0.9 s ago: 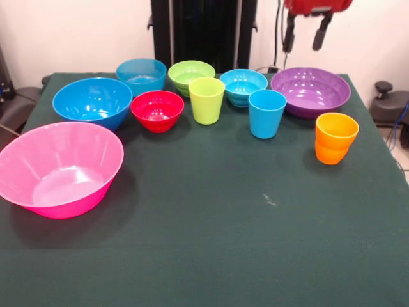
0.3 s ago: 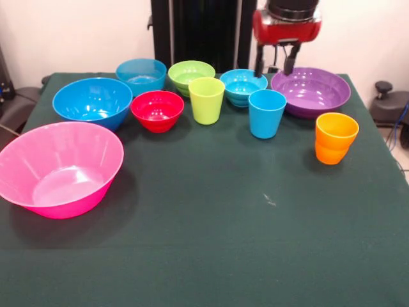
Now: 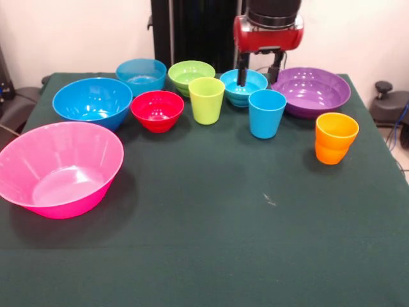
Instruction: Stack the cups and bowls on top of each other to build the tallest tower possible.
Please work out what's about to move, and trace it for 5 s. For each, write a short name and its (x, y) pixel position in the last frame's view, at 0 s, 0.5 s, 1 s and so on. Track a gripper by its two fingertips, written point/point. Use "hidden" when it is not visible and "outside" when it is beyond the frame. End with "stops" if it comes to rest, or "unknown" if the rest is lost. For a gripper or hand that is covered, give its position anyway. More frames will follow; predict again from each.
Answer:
gripper: (271, 84)/(249, 85) (271, 88)/(247, 90) (279, 88)/(253, 92) (259, 120)/(232, 123) (232, 133)/(206, 136) (211, 118)/(185, 126) (199, 117)/(173, 126) (188, 110)/(158, 120) (179, 112)/(147, 123) (137, 127)/(107, 138) (147, 154)/(120, 166)

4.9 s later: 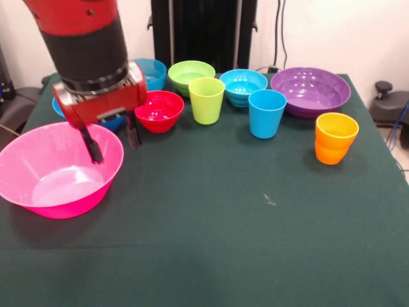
gripper: (139, 149)/(112, 160) (185, 169)/(161, 181) (189, 155)/(167, 167) (146, 135)/(120, 145) (148, 156)/(122, 166) (163, 181)/(140, 191) (167, 170)/(145, 180) (140, 138)/(115, 147) (140, 123)/(117, 130) (159, 103)/(138, 108) (154, 102)/(133, 105)

